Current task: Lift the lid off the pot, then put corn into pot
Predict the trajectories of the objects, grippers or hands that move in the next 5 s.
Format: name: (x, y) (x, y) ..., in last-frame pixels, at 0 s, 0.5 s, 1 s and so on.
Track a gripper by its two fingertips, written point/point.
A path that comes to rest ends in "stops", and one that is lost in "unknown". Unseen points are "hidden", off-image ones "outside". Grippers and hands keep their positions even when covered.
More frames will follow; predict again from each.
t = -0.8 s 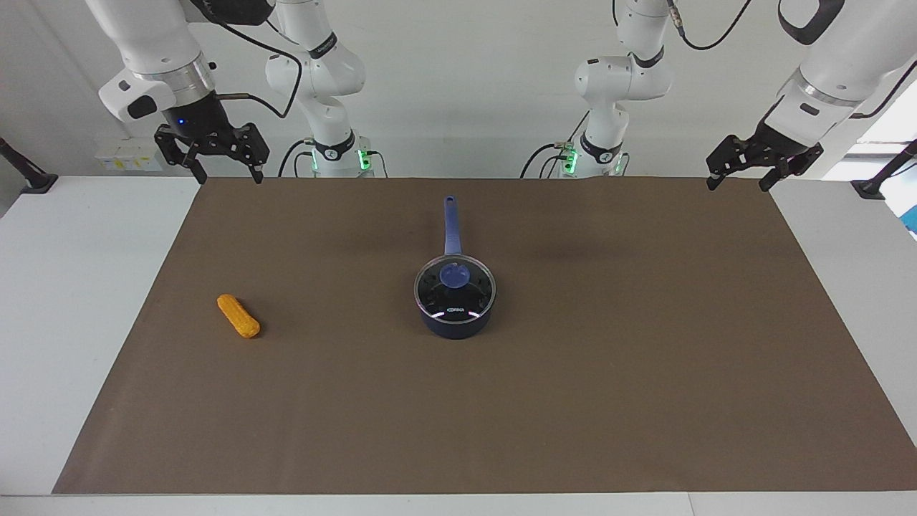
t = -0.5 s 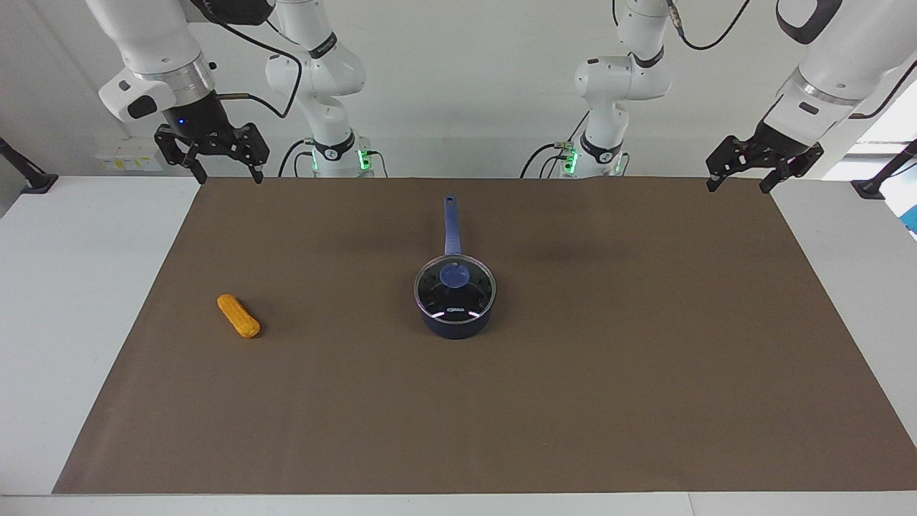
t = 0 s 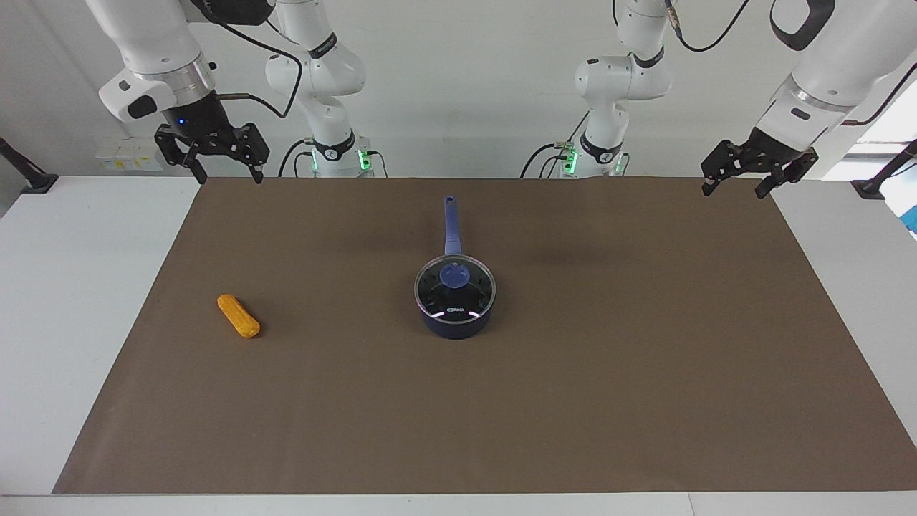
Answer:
glass lid with blue knob: (456, 288) (456, 288) (456, 288) (456, 288) (456, 288) (456, 288) (456, 288) (458, 287) (483, 284) (539, 287) (601, 290)
orange corn cob: (238, 315) (238, 315) (238, 315) (238, 315) (238, 315) (238, 316) (237, 317) (243, 301) (266, 296) (336, 285) (411, 279)
robot's left gripper: (709, 192)/(759, 194) (670, 213)/(718, 218) (603, 239)/(649, 249) (526, 256)/(570, 261) (463, 258)/(505, 259) (439, 271)/(480, 269) (436, 278)/(474, 276) (442, 280)/(470, 278) (460, 270)/(490, 269) (536, 275)/(567, 277) (588, 277)/(617, 282)
robot's right gripper: (205, 180)/(257, 180) (206, 180)/(258, 179) (207, 199)/(259, 198) (209, 296)/(257, 284) (211, 333)/(248, 306) (225, 334)/(255, 310) (231, 328)/(246, 319) (234, 307)/(251, 299) (256, 302)/(274, 295) (318, 293)/(336, 289) (405, 279)/(422, 276)

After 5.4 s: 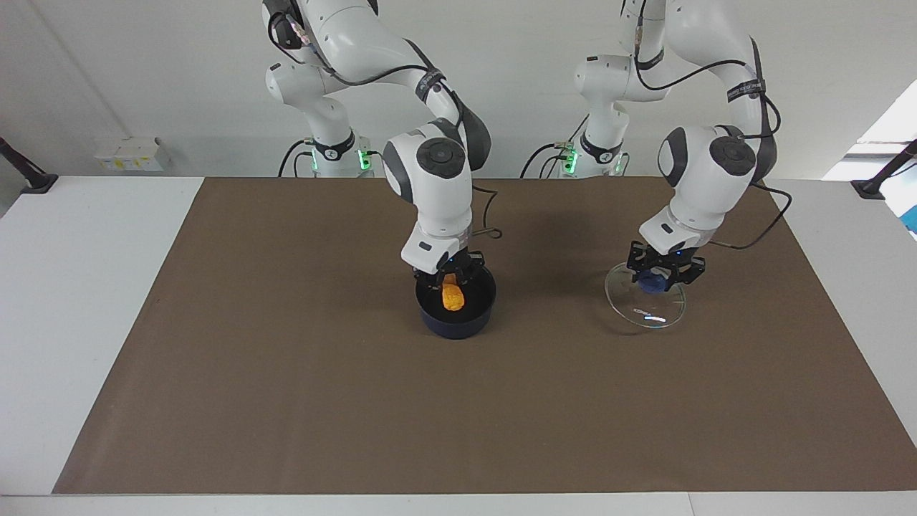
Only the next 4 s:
glass lid with blue knob: (646, 294) (675, 301) stops
robot's left gripper: (635, 281)/(663, 288) (672, 291)/(701, 299) (670, 296)/(712, 306) (665, 286)/(709, 289) (683, 250)/(727, 249) (696, 215)/(744, 214) (699, 198)/(748, 197) stops
robot's right gripper: (441, 293)/(457, 290) (446, 298)/(461, 295) (443, 300)/(471, 295) (407, 301)/(451, 295) (333, 259)/(382, 258) (266, 201)/(316, 205) (218, 165)/(271, 168) (215, 170)/(268, 171) (202, 169)/(255, 171)

